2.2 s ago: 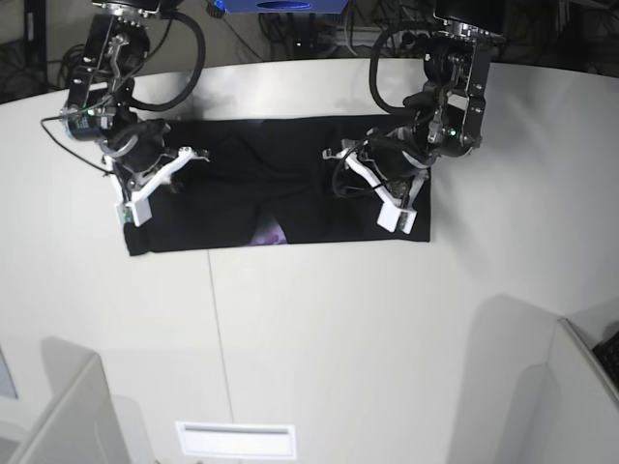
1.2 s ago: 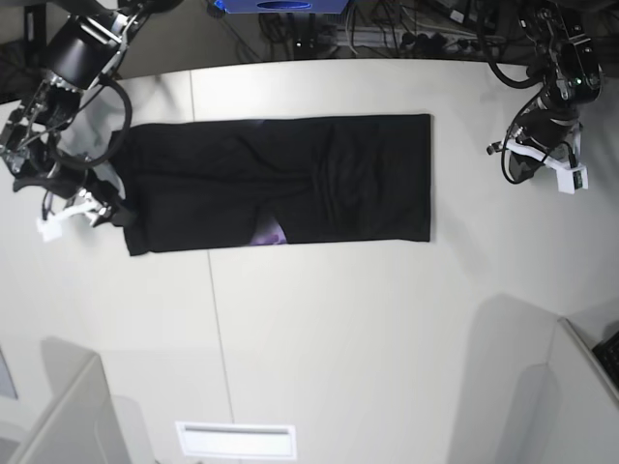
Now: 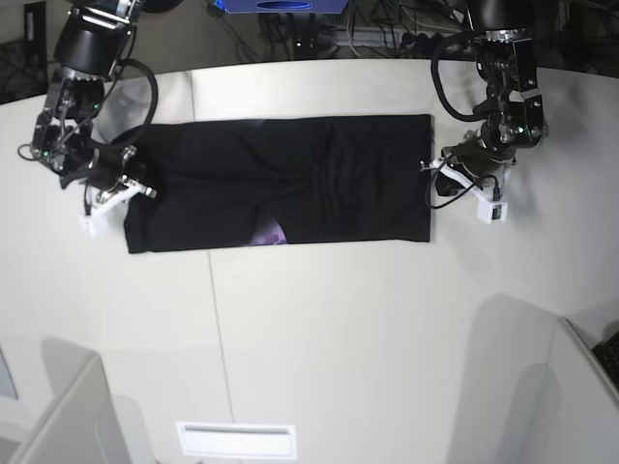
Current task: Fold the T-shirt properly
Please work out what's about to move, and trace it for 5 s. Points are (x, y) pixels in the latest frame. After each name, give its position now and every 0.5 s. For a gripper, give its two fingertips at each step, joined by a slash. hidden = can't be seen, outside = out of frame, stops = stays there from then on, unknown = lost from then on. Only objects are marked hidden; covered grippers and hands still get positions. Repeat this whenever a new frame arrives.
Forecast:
black T-shirt with orange sun print: (280, 182) (284, 182) (297, 182) (318, 181) (338, 180) (347, 182) (348, 181) (349, 178) (353, 176) (354, 176) (359, 173)
robot's left gripper: (439, 194)/(439, 194) (407, 195)/(407, 195) (402, 194)/(402, 194) (430, 193)/(430, 193) (430, 192)/(430, 192) (433, 186)/(433, 186) (477, 169)/(477, 169) (513, 151)/(513, 151) stops
robot's right gripper: (157, 199)/(155, 198) (172, 221)/(169, 220) (221, 222)/(218, 223) (290, 212)/(287, 213) (359, 203)/(355, 204) (353, 226)/(350, 227) (352, 225)/(349, 226) (388, 196)/(385, 197) (395, 188)/(392, 189) (420, 194)/(388, 201) (470, 168)/(440, 185)

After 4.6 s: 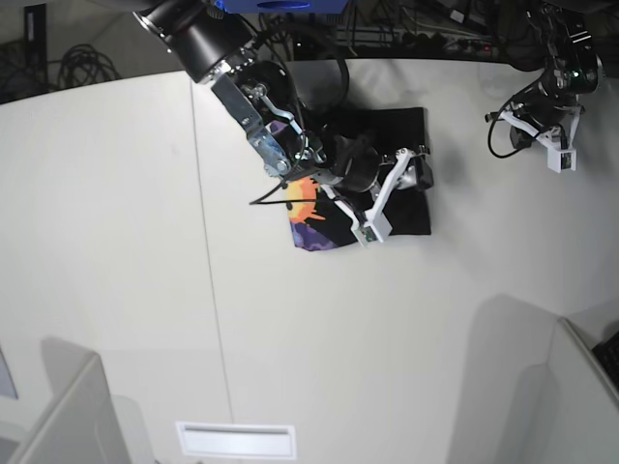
black T-shirt with orange sun print: (354, 176) (361, 172) (364, 171) (365, 170) (355, 172) (346, 173) (335, 181) (320, 166) (307, 159) (298, 157) (294, 170)
robot's left gripper: (512, 147)/(512, 147) (526, 148)/(526, 148) (496, 152)/(496, 152) (450, 173)/(410, 168) (413, 191)/(379, 189) (380, 190)/(372, 188) (353, 210)/(345, 203) (313, 205)/(310, 195) (306, 201)/(308, 190) (276, 197)/(277, 186) (275, 226)/(280, 200)
robot's right gripper: (426, 192)/(395, 199) (476, 179)/(449, 197) (339, 236)/(339, 236) (291, 214)/(291, 214) (283, 198)/(283, 198) (180, 200)/(179, 199) (135, 177)/(135, 177) (134, 157)/(134, 156) (144, 150)/(144, 150) (146, 145)/(146, 145) (147, 145)/(147, 145)

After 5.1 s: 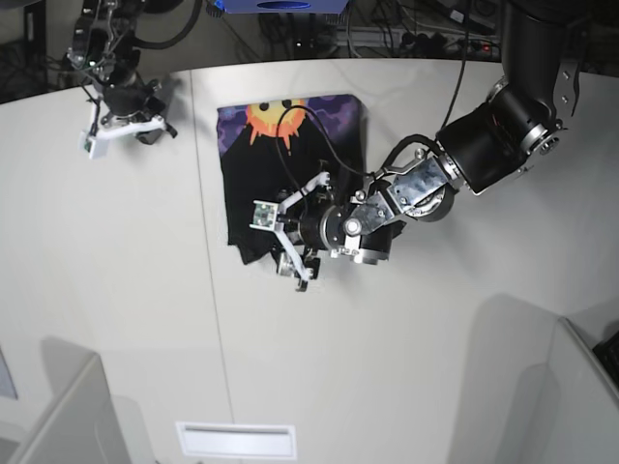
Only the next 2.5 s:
robot's left gripper: (272, 244)/(279, 200) (275, 338)/(261, 272) (434, 262)/(434, 262) (491, 92)/(491, 92) (466, 15)/(466, 15) outside
robot's right gripper: (148, 146)/(147, 146) (145, 148)/(145, 148) (142, 152)/(141, 152) (137, 108)/(137, 108) outside outside

